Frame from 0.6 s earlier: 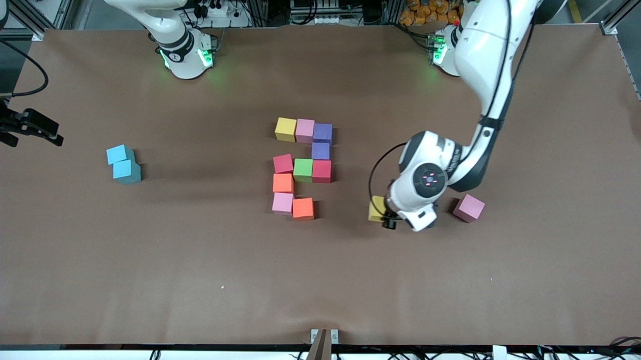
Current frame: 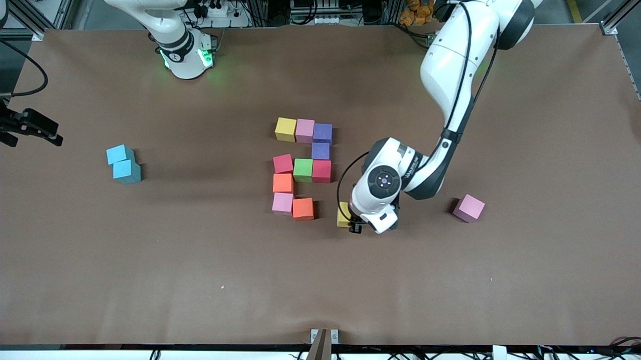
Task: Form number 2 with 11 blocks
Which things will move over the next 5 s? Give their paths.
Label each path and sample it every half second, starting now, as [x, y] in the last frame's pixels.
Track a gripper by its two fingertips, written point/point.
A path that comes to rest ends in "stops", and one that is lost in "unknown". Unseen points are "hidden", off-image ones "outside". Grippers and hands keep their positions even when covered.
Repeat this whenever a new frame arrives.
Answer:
yellow block: [347, 215] [338, 212] [329, 210] [323, 209] stops
robot's left gripper: [351, 225]/[353, 208] [333, 219]/[334, 203] [328, 217]/[330, 201] [326, 219]/[328, 203] [325, 220]/[328, 204] [326, 226]/[329, 201] [322, 221]/[326, 195] [345, 226]/[348, 198] [417, 253]/[417, 221] [472, 259]/[469, 225] [479, 236]/[479, 204]

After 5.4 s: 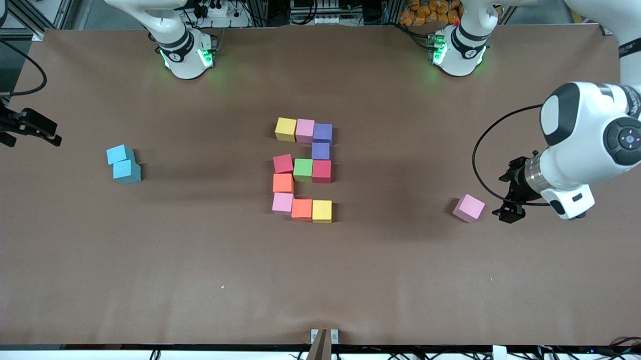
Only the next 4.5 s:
robot's left gripper: [497, 214]/[502, 182] [490, 206]/[502, 177] [494, 183]/[512, 158] [500, 165]/[527, 146] [517, 138]/[556, 128] [523, 120]/[566, 115] [530, 117]/[576, 114] [530, 115]/[576, 116] [525, 118]/[570, 120] [521, 120]/[566, 122]

